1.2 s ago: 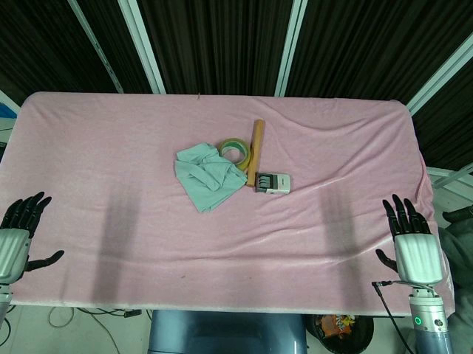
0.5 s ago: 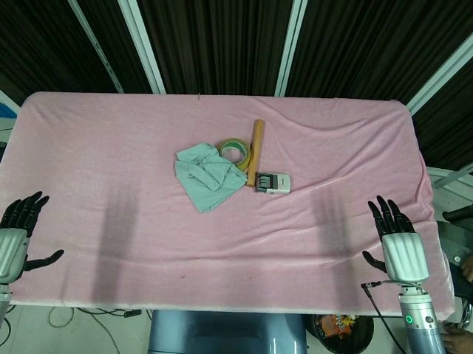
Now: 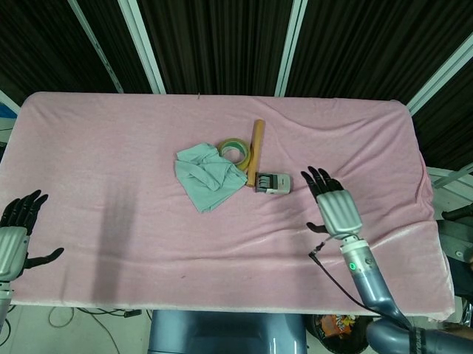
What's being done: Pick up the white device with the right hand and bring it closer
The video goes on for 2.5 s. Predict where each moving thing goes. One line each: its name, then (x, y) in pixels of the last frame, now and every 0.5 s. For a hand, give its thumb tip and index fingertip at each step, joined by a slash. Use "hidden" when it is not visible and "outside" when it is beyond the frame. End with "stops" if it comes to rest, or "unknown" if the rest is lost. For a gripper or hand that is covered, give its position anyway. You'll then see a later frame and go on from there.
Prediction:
white stamp device: (273, 183) (273, 183) (272, 182) (268, 177) (270, 185) (300, 225)
right robot hand: (307, 223)/(302, 172) (277, 203)/(271, 156) (266, 196)/(263, 157) (258, 189)/(259, 161) (261, 198)/(261, 169) (286, 238)/(286, 208)

